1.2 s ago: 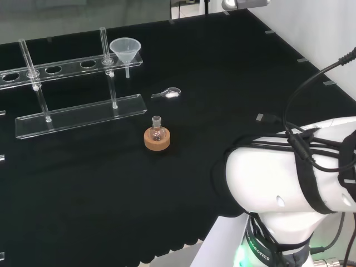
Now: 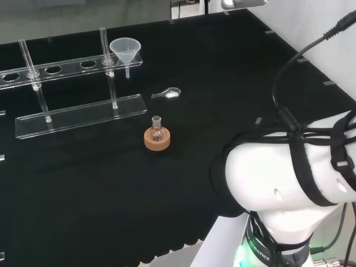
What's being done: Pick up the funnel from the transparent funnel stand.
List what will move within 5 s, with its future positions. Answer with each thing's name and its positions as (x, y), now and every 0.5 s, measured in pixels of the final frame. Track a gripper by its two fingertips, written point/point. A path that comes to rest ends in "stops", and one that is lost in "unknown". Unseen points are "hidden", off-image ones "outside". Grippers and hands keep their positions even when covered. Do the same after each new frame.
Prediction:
robot gripper: outside outside outside outside (122, 27)/(159, 26) (111, 42)/(147, 40) (110, 53)/(143, 49) (111, 59)/(142, 55) (111, 62)/(141, 57) (117, 62)/(137, 57) (117, 57)/(134, 51)

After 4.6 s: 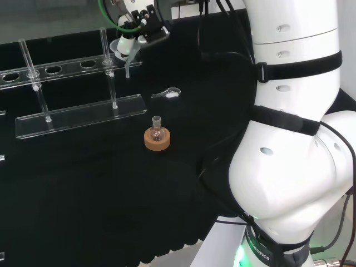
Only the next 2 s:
translucent plastic funnel: (126, 52) (123, 44) (121, 36) (126, 27) (131, 18)
robot gripper: (118, 62)/(136, 57) (117, 56)/(134, 50) (116, 49)/(132, 42) (121, 40)/(137, 33) (125, 31)/(142, 23)

